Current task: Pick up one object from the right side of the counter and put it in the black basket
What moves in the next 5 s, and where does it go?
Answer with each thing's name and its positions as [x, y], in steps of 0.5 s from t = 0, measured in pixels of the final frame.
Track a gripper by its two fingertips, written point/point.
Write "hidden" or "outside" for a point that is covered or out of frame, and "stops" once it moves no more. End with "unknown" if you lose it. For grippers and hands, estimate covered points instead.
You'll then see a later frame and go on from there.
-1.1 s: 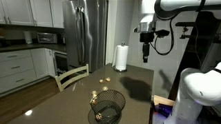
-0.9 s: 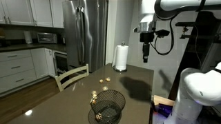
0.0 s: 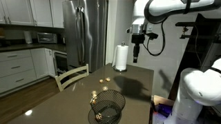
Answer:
gripper: [136, 59]/[135, 63] [124, 59]/[121, 62] [117, 61]/[113, 64] [115, 67]/[111, 69] [113, 71]/[110, 74] [113, 73]/[109, 76] [110, 75]/[106, 78] [108, 76]/[104, 79] [111, 77]/[105, 80] [112, 78]/[108, 80] [112, 78]/[107, 81]

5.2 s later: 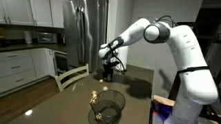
small golden ball: [108, 79] [109, 79] [108, 77] [107, 76] [108, 77] [110, 80] [112, 82] [113, 85] [113, 88] [113, 92] [113, 96]
gripper: [112, 78]/[107, 81] [111, 79]/[108, 80] [109, 79]/[108, 79] [108, 77]/[107, 78] [109, 79]/[109, 80] [113, 81]/[112, 82] [113, 84]/[113, 85] [112, 83]/[112, 84] [114, 87]/[115, 89] [114, 94]/[115, 95] [113, 97]/[115, 98]

